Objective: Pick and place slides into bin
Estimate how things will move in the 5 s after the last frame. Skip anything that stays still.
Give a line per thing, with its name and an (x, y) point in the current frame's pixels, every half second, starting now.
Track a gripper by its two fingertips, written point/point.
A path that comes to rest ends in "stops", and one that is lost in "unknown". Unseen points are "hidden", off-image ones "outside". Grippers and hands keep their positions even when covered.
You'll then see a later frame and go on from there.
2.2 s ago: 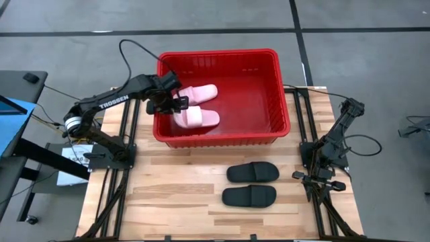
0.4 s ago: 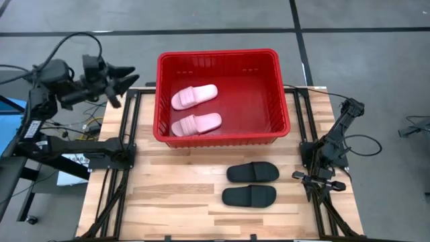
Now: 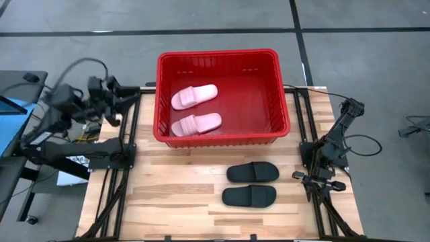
robot's left gripper: (142, 87)/(142, 95) (157, 117)/(153, 124) (160, 144)/(155, 153) (154, 161)/(149, 171) (160, 170)/(156, 179) (162, 179)/(157, 186) (163, 177)/(159, 185) stops
robot's right gripper: (319, 206)/(309, 203) (319, 206)/(309, 203) (319, 206)/(309, 203) (319, 206)/(309, 203) (319, 206)/(309, 203) (319, 206)/(309, 203) (319, 206)/(309, 203) (318, 205)/(308, 203) (317, 204)/(308, 201) (352, 174)/(340, 172) (352, 164)/(341, 159)

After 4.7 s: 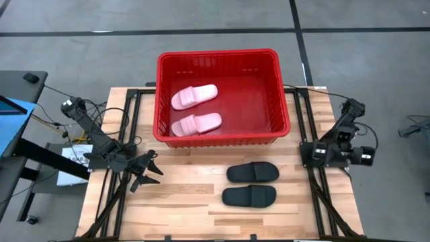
robot's right gripper: (359, 166)/(347, 164) (338, 158)/(329, 150) (289, 147)/(286, 139) (286, 161)/(286, 155) (279, 169)/(281, 163) (255, 177)/(256, 171) (238, 183)/(239, 176) (236, 181)/(232, 175) (231, 172)/(227, 169) (230, 174)/(225, 171) (228, 170)/(224, 167)

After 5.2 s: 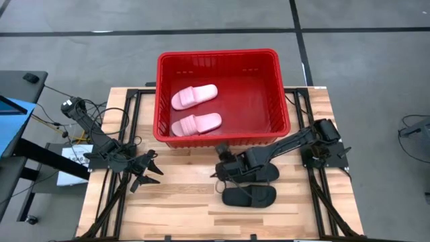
black slide: (253, 172) (253, 172) (253, 172) (253, 172) (253, 172) (253, 172) (253, 172) (253, 172) (253, 172) (250, 173) (243, 175)
robot's right gripper: (223, 162)/(220, 157) (219, 178)/(222, 173) (226, 180)/(233, 177) (214, 179)/(221, 178) (219, 176)/(226, 174) (224, 177)/(232, 175) (224, 179)/(231, 178) (228, 179)/(233, 178) (230, 180)/(230, 180) (227, 178)/(227, 178) (225, 176)/(225, 176)

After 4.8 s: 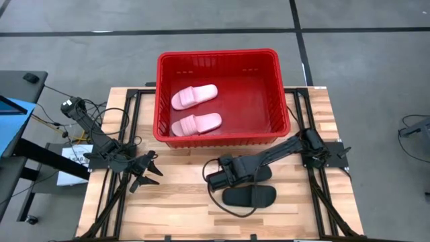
black slide: (246, 174) (239, 176) (234, 177) (234, 151) (237, 108) (237, 80) (239, 81) (247, 79) (249, 84) (248, 86) (247, 89)
robot's right gripper: (226, 177)/(226, 177) (222, 177)/(222, 177) (215, 182)/(216, 182) (216, 181)/(216, 181) (225, 114)/(225, 114) (222, 81)/(222, 81) (228, 81)/(228, 81) (238, 77)/(238, 77) (236, 85)/(236, 85) (232, 87)/(232, 87) (229, 87)/(235, 86)

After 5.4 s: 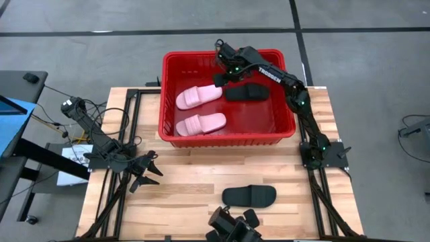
robot's right gripper: (223, 85)/(230, 83) (221, 86)/(225, 82) (244, 133)/(246, 127) (251, 165)/(254, 159) (254, 184)/(262, 177) (230, 205)/(238, 200) (217, 206)/(224, 204) (219, 200)/(225, 198) (221, 200)/(226, 198) (223, 202)/(229, 200) (222, 203)/(227, 201)

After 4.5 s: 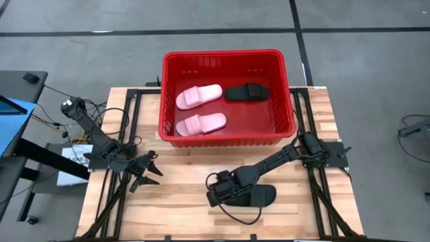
black slide: (249, 196) (249, 195) (249, 195) (249, 195) (249, 195) (249, 195) (243, 197) (233, 198) (225, 198) (226, 184) (241, 146)
robot's right gripper: (223, 202)/(229, 200) (222, 203)/(227, 201) (221, 203)/(226, 201) (218, 204)/(228, 200) (224, 202)/(229, 200) (226, 199)/(226, 199) (221, 202)/(221, 202) (212, 209)/(212, 209) (204, 207)/(204, 207) (204, 199)/(204, 199) (225, 168)/(225, 168)

